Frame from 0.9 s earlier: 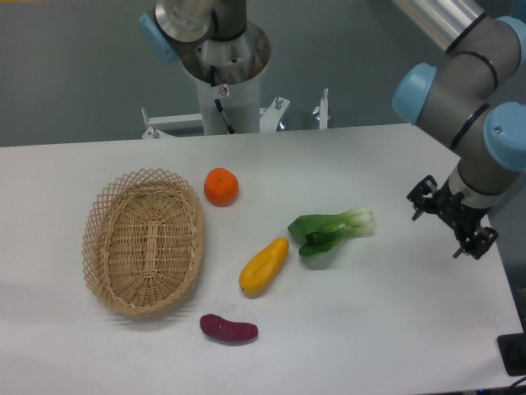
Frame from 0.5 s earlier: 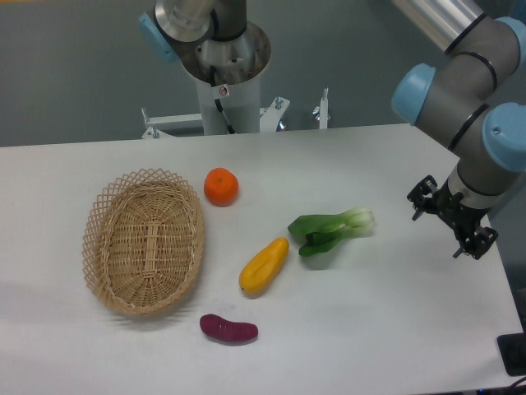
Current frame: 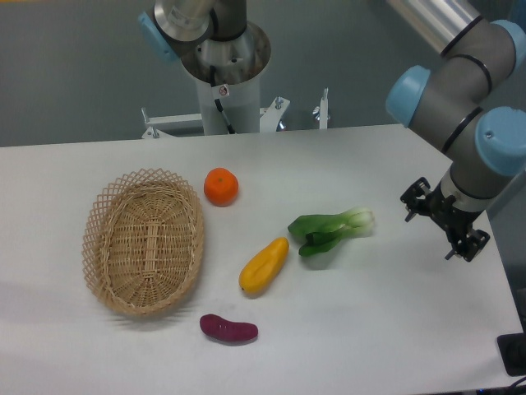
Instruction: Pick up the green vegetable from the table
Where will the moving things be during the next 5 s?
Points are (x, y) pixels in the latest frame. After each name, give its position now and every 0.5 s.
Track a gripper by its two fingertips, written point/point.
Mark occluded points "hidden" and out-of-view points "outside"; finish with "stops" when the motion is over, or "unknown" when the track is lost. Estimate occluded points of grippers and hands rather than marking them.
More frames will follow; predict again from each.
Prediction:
green bok choy: (330, 230) (330, 230) (330, 230) (330, 230) (335, 230) (344, 232) (353, 233) (391, 243) (433, 256) (447, 259) (448, 259)
gripper: (448, 255)/(411, 221) (403, 245)/(370, 211) (375, 243)/(347, 210) (359, 241)/(335, 207) (351, 242)/(328, 210) (342, 231)/(338, 225) (362, 233)/(357, 227) (407, 241)/(400, 235) (453, 254)/(445, 249) (462, 255)/(456, 250) (461, 255)/(455, 249)

